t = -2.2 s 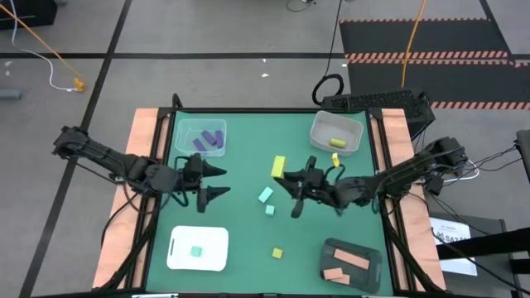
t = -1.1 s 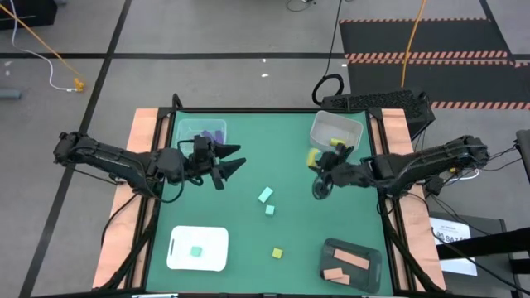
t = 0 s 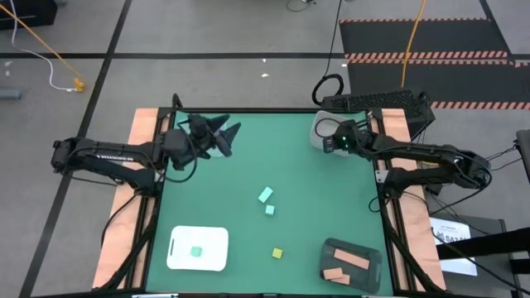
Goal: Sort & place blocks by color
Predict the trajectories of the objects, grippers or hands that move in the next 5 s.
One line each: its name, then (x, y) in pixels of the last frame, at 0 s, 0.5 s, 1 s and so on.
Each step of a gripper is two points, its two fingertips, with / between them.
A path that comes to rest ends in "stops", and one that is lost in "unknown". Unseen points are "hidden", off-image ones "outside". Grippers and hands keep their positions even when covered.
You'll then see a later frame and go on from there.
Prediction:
long teal block: (266, 195) (266, 195) (266, 195) (266, 195) (266, 195) (266, 195) (269, 190) (271, 178) hidden hidden hidden
robot's left gripper: (230, 115)/(241, 123) (237, 133)/(246, 142) (253, 167)/(261, 180) (254, 184)/(261, 197) (258, 188)/(265, 201) (261, 188)/(269, 201) (263, 193)/(267, 198) (278, 174)/(280, 181) (270, 172)/(272, 180) (262, 223)/(262, 230) (208, 250)/(211, 255)
robot's right gripper: (332, 136)/(337, 135) (318, 133)/(328, 129) (306, 136)/(312, 130) (301, 156)/(306, 148) (300, 160)/(306, 152) (301, 161)/(306, 153) (301, 162)/(307, 154) (302, 162)/(307, 154) (301, 162)/(307, 155) (301, 169)/(305, 161) (300, 172)/(304, 164)

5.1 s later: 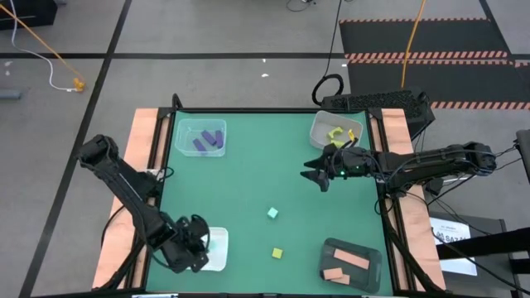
teal cube: (272, 213) (272, 213) (272, 213) (272, 213) (273, 210) (269, 202) (267, 195) (269, 189) (272, 184) hidden hidden
robot's left gripper: (205, 245)/(208, 251) (196, 233)/(205, 249) (196, 236)/(205, 253) (198, 236)/(204, 253) (201, 232)/(207, 250) (203, 235)/(210, 252) (207, 231)/(214, 247) (218, 213)/(227, 227) (231, 184)/(240, 197) (264, 178)/(271, 181) (275, 182)/(281, 183)
robot's right gripper: (301, 173)/(304, 165) (295, 192)/(298, 182) (278, 205)/(281, 194) (271, 214)/(277, 203) (269, 217)/(275, 205) (267, 213)/(269, 208) (259, 186)/(261, 179) (270, 175)/(271, 167) (270, 186)/(271, 178) stops

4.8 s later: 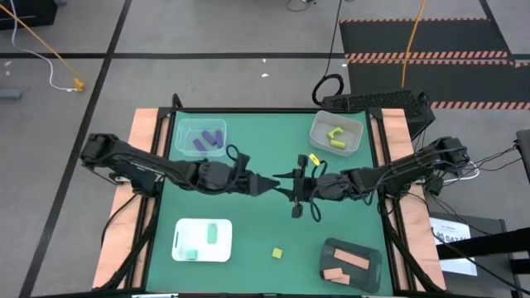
teal cube: hidden hidden hidden (274, 200) (266, 211) (250, 218) hidden (214, 255) stops
yellow cube: (277, 253) (277, 253) (277, 253) (277, 253) (277, 253) (277, 253) (277, 253) (277, 253) (277, 253) (275, 238) (272, 216)
robot's left gripper: (274, 180)/(280, 183) (277, 180)/(279, 181) (281, 179)/(282, 182) (276, 197)/(273, 206) (276, 206)/(275, 214) (230, 221)/(232, 228) (204, 239)/(207, 246) (200, 237)/(206, 250) stops
robot's right gripper: (273, 184)/(274, 177) (273, 185)/(274, 177) (280, 197)/(285, 178) (282, 204)/(289, 191) (281, 209)/(282, 196) (277, 215)/(276, 197) (275, 237)/(276, 219) (278, 254)/(277, 237) (277, 262)/(274, 245) (277, 254)/(274, 242) (273, 250)/(272, 243)

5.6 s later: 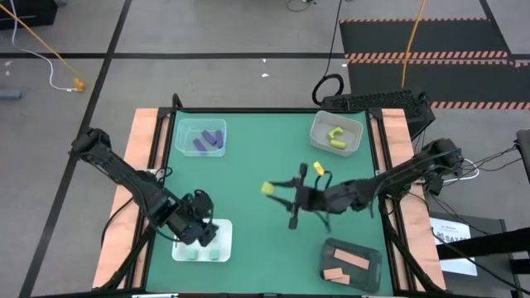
yellow cube: (267, 189) (287, 153) (303, 124) hidden hidden (350, 142) (350, 142) (350, 142) (350, 142) hidden hidden
robot's left gripper: (211, 216)/(218, 228) (230, 183)/(239, 194) (238, 154)/(249, 162) (239, 138)/(251, 144) (243, 133)/(254, 141) (230, 132)/(241, 140) (193, 130)/(204, 138) (177, 130)/(186, 138) (208, 150)/(213, 160) (212, 155)/(215, 164) (212, 157)/(216, 166)
robot's right gripper: (267, 194)/(269, 186) (274, 161)/(278, 153) (310, 125)/(315, 121) (331, 129)/(336, 127) (332, 128)/(342, 124) (335, 122)/(347, 117) (337, 120)/(349, 115) (337, 121)/(350, 117) (337, 119)/(349, 115) (331, 118)/(343, 114) (315, 139)/(320, 131)

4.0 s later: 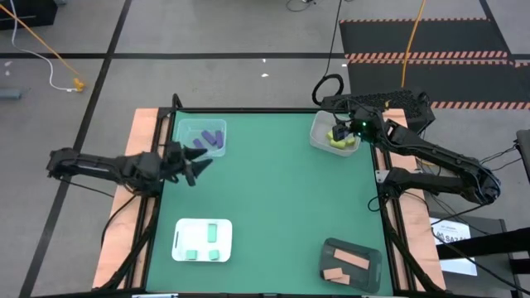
robot's right gripper: (337, 119)/(349, 115) (331, 118)/(343, 114) (315, 139)/(320, 131) (313, 157)/(317, 147) (313, 160)/(317, 152) (313, 161)/(316, 153) (322, 152)/(323, 143) (339, 155)/(338, 141) (342, 155)/(342, 142) (349, 150)/(349, 137) (349, 150)/(349, 137)

